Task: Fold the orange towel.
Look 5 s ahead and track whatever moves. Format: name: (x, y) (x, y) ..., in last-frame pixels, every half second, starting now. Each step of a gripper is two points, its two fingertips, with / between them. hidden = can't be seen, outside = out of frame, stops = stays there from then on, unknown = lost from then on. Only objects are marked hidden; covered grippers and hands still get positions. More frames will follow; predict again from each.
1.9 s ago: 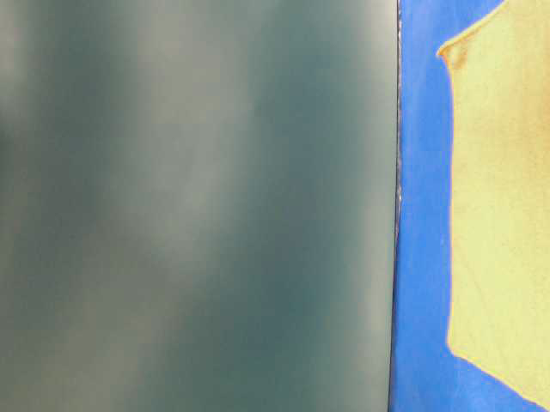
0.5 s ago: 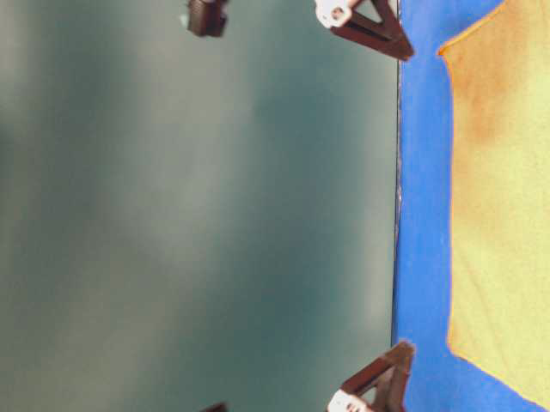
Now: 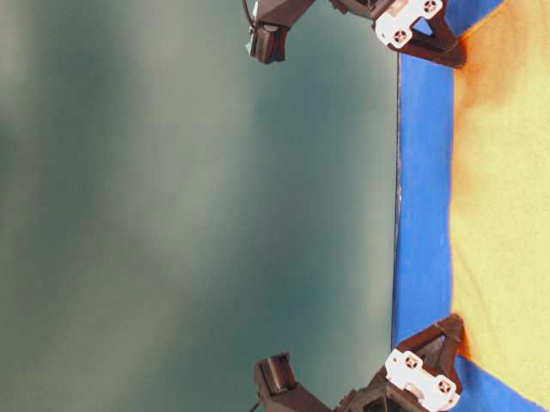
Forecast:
orange towel: (507, 197) (507, 197) (483, 202) (503, 202) (526, 202) (536, 203) stops
left gripper: (462, 319)/(455, 315) (456, 320)/(453, 317) (405, 333)/(402, 329) (442, 363)/(437, 358) outside outside outside (519, 405)/(497, 394) (484, 377)/(450, 366) (548, 397)/(522, 387) (543, 398)/(537, 393)
right gripper: (462, 66)/(465, 60) (456, 64)/(460, 58) (417, 67)/(420, 62) (433, 45)/(437, 39) outside outside outside outside (485, 20)/(492, 9) (547, 10)/(548, 0) outside

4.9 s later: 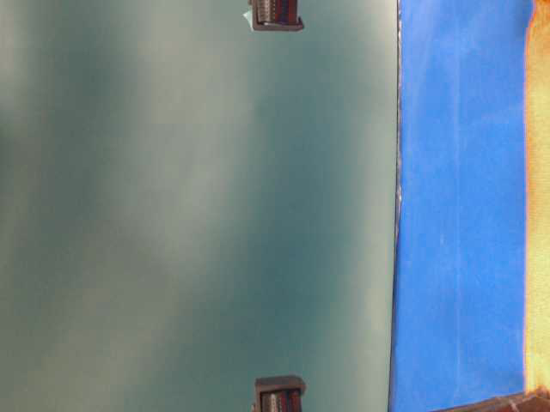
orange towel: (538, 204) (528, 215) (472, 211) (435, 207) (448, 186) (457, 141) (450, 60) (458, 60) (478, 121) (486, 151) (490, 167)
left gripper: (548, 397)/(544, 391) (512, 405)/(505, 400) (402, 404)/(394, 399) (327, 389)/(319, 383) (330, 264)/(319, 255) (337, 135)/(326, 126) (345, 40)/(335, 38) (405, 55)/(399, 53) (506, 151)/(504, 147) (548, 209)/(548, 200) (548, 317)/(525, 287)
right gripper: outside (521, 5)/(526, 0) (404, 5)/(410, 1) (329, 23)/(335, 17) (302, 110)/(307, 104) (281, 173)/(285, 167) outside outside (359, 199)/(363, 194) (364, 198)/(368, 193) (357, 180)/(362, 174)

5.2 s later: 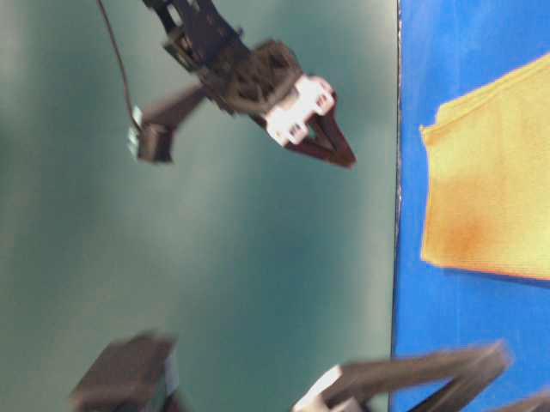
orange towel: (492, 179) (492, 179) (492, 179) (492, 179) (492, 179) (492, 179) (492, 179) (491, 178) (486, 176) (473, 176) (471, 175)
left gripper: (548, 391)/(505, 348) (340, 410)/(319, 398) outside outside (370, 293)/(362, 288) (443, 248)/(437, 244) (444, 244)/(439, 240) (439, 246)/(434, 242) (422, 240)/(418, 237) (397, 248)/(392, 244) (391, 261)/(384, 256)
right gripper: (350, 167)/(355, 161) (302, 76)/(309, 70) (298, 39)/(306, 33) (313, 48)/(320, 42) (360, 114)/(365, 108) (427, 138)/(432, 132) (444, 134)/(449, 127) (441, 132)/(445, 127) (424, 130)/(428, 124) (401, 130)/(406, 124) (391, 120)/(397, 113)

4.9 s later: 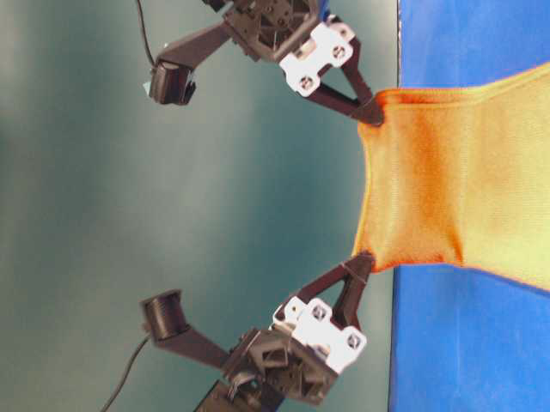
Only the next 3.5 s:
orange towel: (464, 176) (500, 173) (514, 170) stops
left gripper: (372, 257)/(366, 252) (472, 276)/(464, 270) (536, 289)/(531, 283) (548, 305)/(529, 286) (395, 335)/(371, 310) outside outside outside
right gripper: (377, 125)/(382, 119) (452, 94)/(458, 88) (519, 84)/(526, 76) (541, 95)/(548, 84) (377, 83)/(385, 74) outside outside outside

